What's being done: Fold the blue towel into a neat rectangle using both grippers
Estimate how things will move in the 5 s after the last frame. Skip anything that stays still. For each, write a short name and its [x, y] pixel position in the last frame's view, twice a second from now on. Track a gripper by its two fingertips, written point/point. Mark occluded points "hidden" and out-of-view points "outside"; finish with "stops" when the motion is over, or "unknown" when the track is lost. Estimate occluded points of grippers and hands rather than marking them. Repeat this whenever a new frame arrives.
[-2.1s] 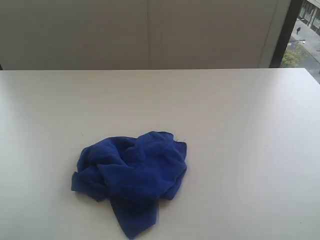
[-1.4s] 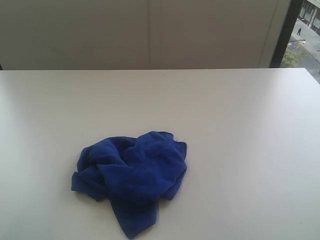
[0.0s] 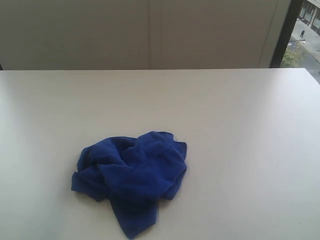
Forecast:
blue towel: [133, 173] [133, 173] [133, 173] [133, 173] [133, 173] [135, 174] [134, 170] [126, 146] [113, 98] [85, 86] [69, 98]
robot's left gripper: outside outside [39, 89]/[41, 89] [106, 150]/[108, 153] [137, 190]/[151, 218] [151, 192]/[156, 199] [154, 176]/[156, 178] [120, 62]/[123, 65] outside outside outside
robot's right gripper: outside outside outside outside outside outside outside outside [293, 89]/outside [167, 144]/[179, 122] [156, 164]/[161, 142]

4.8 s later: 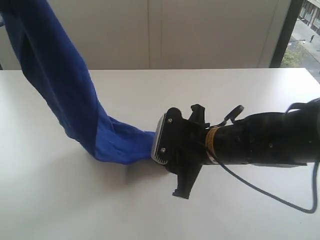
blue towel: [70, 91] [69, 108] [69, 110] [69, 110] [69, 112] [69, 115] [69, 118] [69, 120] [69, 122] [76, 125] [112, 121]
robot's right gripper: [160, 161]/[166, 138] [153, 164]/[157, 142] [166, 151]/[170, 132] [167, 159]/[173, 141] [172, 156]/[172, 155] [185, 113]/[185, 113] [183, 152]/[199, 136] [167, 151]/[184, 141] [172, 154]/[186, 146] [185, 141]/[186, 140] [250, 72]/[251, 71]

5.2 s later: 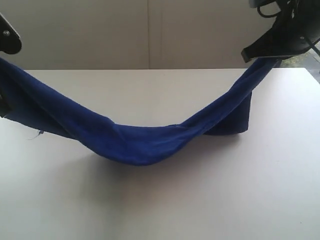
blue towel: [134, 118] [142, 97] [138, 111] [148, 144] [161, 146] [167, 147] [167, 147] [167, 145] [167, 139] stops
robot's left gripper: [9, 33]/[12, 36] [15, 14]/[18, 17] [16, 62]/[19, 63] [4, 106]/[32, 123] outside/[33, 102] [36, 58]/[60, 69] [88, 56]/[89, 56] [89, 65]/[91, 66] [80, 74]/[81, 75] [21, 31]/[23, 32] [19, 43]/[21, 44]
robot's right gripper: [272, 57]/[272, 57] [287, 30]/[287, 29] [286, 74]/[286, 74] [284, 116]/[284, 116] [290, 116]/outside [243, 98]/[245, 97] [223, 110]/[223, 110] [222, 120]/[222, 120] [207, 98]/[208, 98] [113, 130]/[123, 121] [108, 139]/[117, 131]

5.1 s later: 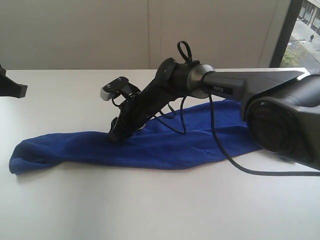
blue towel: [167, 139] [165, 138] [162, 151] [159, 163] [159, 168] stops
robot's left gripper: [19, 43]/[22, 44] [19, 43]/[22, 44] [19, 43]/[22, 44] [22, 42]/[24, 42] [24, 40]/[26, 41] [40, 77]/[42, 77] [54, 42]/[56, 42] outside [34, 107]/[37, 112] [44, 135]/[44, 164] [51, 134]/[52, 164]
robot's right gripper: [108, 141]/[116, 133] [103, 134]/[103, 134] [84, 167]/[84, 166] [84, 217]/[84, 216] outside/[88, 221] [104, 152]/[107, 143] [125, 157]/[129, 152] [120, 158]/[123, 153] [113, 159]/[117, 155] [109, 171]/[112, 167] [108, 173]/[112, 168]

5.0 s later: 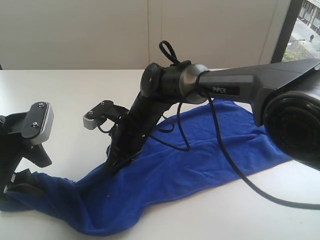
blue towel: [159, 168] [159, 168] [159, 168] [157, 167] [155, 166] [154, 165] [154, 164] [153, 163] [149, 163] stops
robot's left gripper: [50, 133]/[52, 163] [52, 146]/[53, 156] [52, 159]/[52, 162] [39, 189]/[39, 192] [48, 206]/[49, 234] [45, 174]/[46, 175] [37, 169]/[39, 170] [38, 166]/[40, 167] [23, 129]/[24, 130] [20, 109]/[21, 110] [44, 146]/[46, 147]
robot's right gripper: [109, 174]/[112, 169] [108, 172]/[112, 168] [106, 174]/[110, 170] [108, 159]/[113, 155] [105, 163]/[117, 151] [117, 142]/[127, 130] [143, 144]/[144, 142] [153, 140]/[153, 140] [207, 134]/[208, 134] [220, 131]/[220, 131] [220, 132]/[221, 132]

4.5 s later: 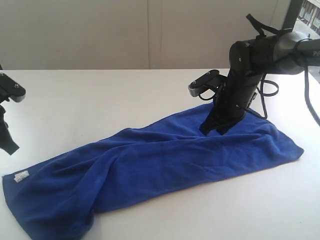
blue towel: [148, 163] [148, 163] [146, 163] [137, 162] [128, 159] [127, 158] [125, 158] [125, 158] [125, 157] [133, 155] [154, 149]
robot's left gripper: [17, 109]/[19, 110] [45, 146]/[46, 147] [44, 152]/[45, 153] [36, 142]/[37, 143] [34, 117]/[35, 118] [31, 102]/[33, 103] [34, 50]/[36, 51] [46, 90]/[48, 91] [50, 98]/[51, 99] stops
robot's right gripper: [220, 132]/[220, 131] [220, 132]/[221, 132] [220, 132]/[221, 132] [222, 134]/[222, 134] [232, 134]/[232, 134] [228, 117]/[228, 117] [216, 109]/[216, 109] [218, 94]/[218, 94] [215, 100]/[215, 100] [225, 98]/[225, 98] [246, 97]/[246, 97]

